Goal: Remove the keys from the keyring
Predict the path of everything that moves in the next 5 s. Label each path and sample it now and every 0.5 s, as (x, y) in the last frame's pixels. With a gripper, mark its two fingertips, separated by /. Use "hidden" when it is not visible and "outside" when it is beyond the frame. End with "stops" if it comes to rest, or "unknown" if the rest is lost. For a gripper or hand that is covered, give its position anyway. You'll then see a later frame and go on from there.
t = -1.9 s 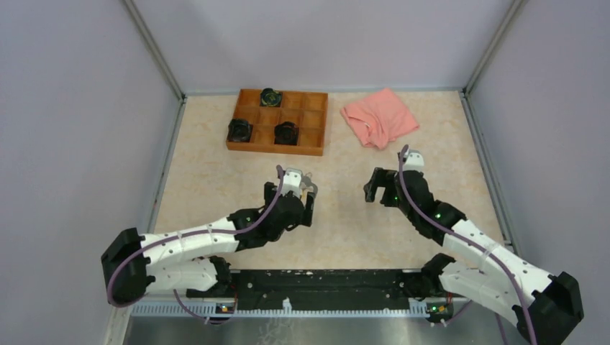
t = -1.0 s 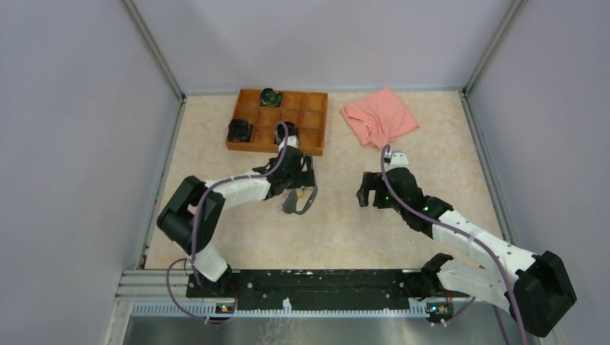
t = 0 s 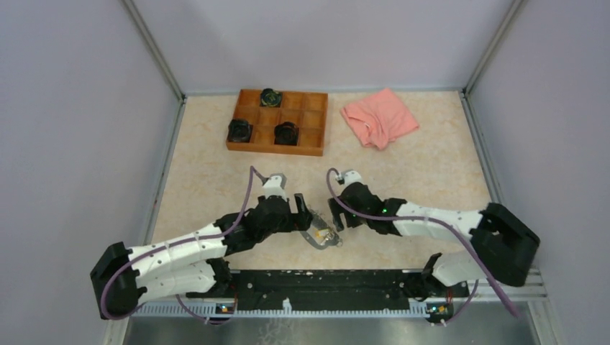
metal keyring plate with small rings: (320, 230) (319, 230) (316, 230) (314, 226) (320, 229) (333, 229) (341, 236) (345, 243) (342, 244) (342, 241) (346, 235)
key with yellow head: (325, 233) (324, 233) (323, 233) (312, 233) (315, 237) (331, 255) (344, 269) (345, 278) (345, 278) (355, 279) (365, 272)
robot's left gripper: (288, 216)/(312, 215) (270, 232)/(294, 228) (276, 235)/(298, 232) (284, 227)/(304, 226) (293, 216)/(310, 223) (311, 205)/(318, 226) (332, 219)/(324, 244) (341, 230)/(326, 257) (345, 228)/(332, 255) (338, 249)/(330, 262) (341, 245)/(341, 246)
robot's right gripper: (333, 220)/(354, 211) (309, 217)/(324, 207) (315, 212)/(316, 211) (318, 209)/(318, 209) (322, 211)/(323, 210) (326, 213)/(326, 212) (337, 236)/(336, 235) (339, 239)/(338, 238) (340, 243)/(339, 241) (346, 220)/(346, 219) (349, 218)/(349, 217)

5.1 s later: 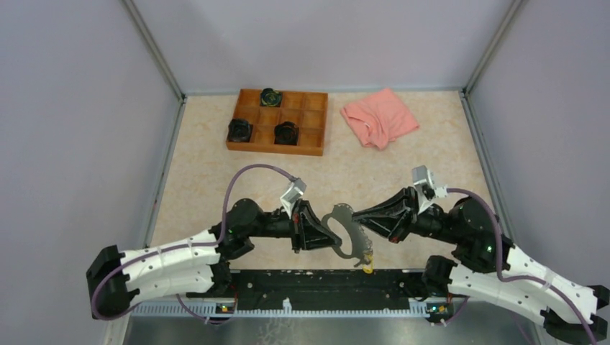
metal keyring plate with small rings: (347, 233) (332, 215) (325, 239) (324, 255) (324, 261) (327, 257) (331, 248) (333, 241) (330, 229) (328, 210) (323, 193)
key with yellow head: (367, 268) hidden hidden hidden (325, 286) (329, 284) (328, 280) (326, 273) hidden hidden hidden
robot's left gripper: (341, 241)/(341, 241) (325, 223)/(325, 223) (316, 245)/(316, 245) (313, 259)/(313, 259) (313, 265)/(313, 265) (318, 259)/(319, 264) (323, 251)/(324, 257) (328, 250)/(328, 251) (326, 239)/(326, 239) (326, 218)/(326, 218) (318, 200)/(318, 200)
robot's right gripper: (351, 216)/(351, 214) (339, 227)/(353, 208) (335, 238)/(343, 214) (339, 248)/(341, 220) (335, 242)/(335, 240) (339, 233)/(339, 232) (343, 222)/(343, 221) (348, 216)/(348, 215) (347, 216)/(357, 199) (353, 227)/(360, 203) (344, 232)/(351, 207)

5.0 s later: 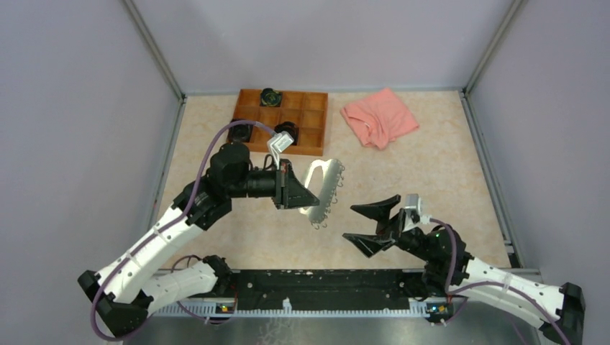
metal keyring plate with small rings: (322, 192) (323, 193) (323, 193) (323, 194) (323, 194) (323, 195) (324, 195) (325, 197) (324, 200) (320, 206) (317, 209)
robot's left gripper: (319, 200)/(319, 200) (320, 202)/(320, 202) (321, 202)/(321, 202) (321, 203)/(321, 203) (321, 203)/(321, 203) (321, 204)/(321, 204) (321, 204)/(321, 204) (321, 206)/(321, 206) (318, 210)/(318, 210) (314, 215)/(314, 215) (312, 217)/(312, 217)
robot's right gripper: (343, 232)/(351, 207) (339, 233)/(347, 209) (334, 235)/(339, 213) (325, 240)/(329, 221) (322, 236)/(326, 219) (320, 235)/(323, 223) (319, 234)/(321, 225) (319, 231)/(320, 226) stops

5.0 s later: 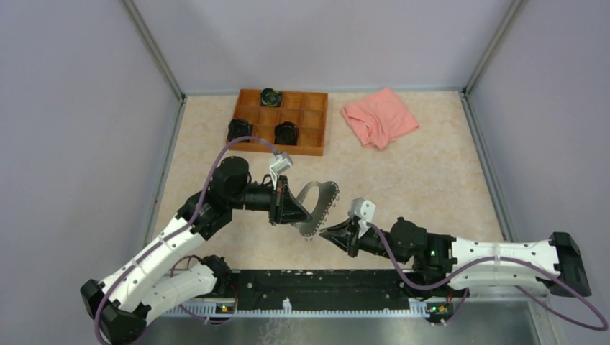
metal keyring plate with small rings: (316, 209) (310, 229) (307, 228) (305, 227) (304, 227) (312, 223) (314, 228) (314, 227) (316, 230) (320, 235) (324, 239)
robot's left gripper: (311, 217)/(311, 217) (310, 239)/(310, 239) (309, 238)/(312, 240) (302, 235)/(310, 240) (299, 230)/(311, 237) (291, 225)/(302, 229) (311, 220)/(316, 226) (324, 236)/(328, 242) (323, 236)/(327, 242) (320, 225)/(324, 233) (319, 230)/(323, 235)
robot's right gripper: (320, 232)/(321, 231) (329, 246)/(329, 245) (329, 241)/(329, 240) (328, 232)/(329, 231) (331, 227)/(331, 226) (329, 223)/(329, 222) (324, 229)/(325, 228) stops

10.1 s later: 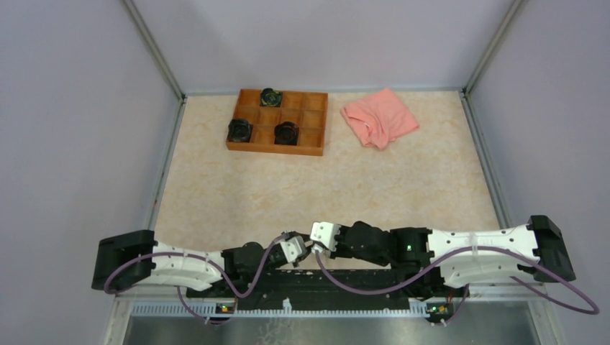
metal keyring plate with small rings: (315, 242) (315, 242) (316, 242) (316, 242) (317, 242) (321, 239) (323, 239) (327, 238) stops
robot's left gripper: (321, 236)/(323, 241) (322, 235)/(324, 241) (322, 235)/(324, 240) (322, 235)/(324, 239) (324, 237)/(325, 238) (328, 239)/(328, 239) (333, 244)/(333, 244) (334, 244)/(334, 244) (335, 244)/(335, 244) (333, 245)/(333, 245) (329, 244)/(329, 244)
robot's right gripper: (325, 236)/(325, 234) (325, 236)/(325, 235) (325, 237)/(325, 235) (326, 239)/(326, 238) (326, 239)/(326, 238) (329, 240)/(330, 239) (334, 246)/(335, 245) (337, 243)/(337, 242) stops

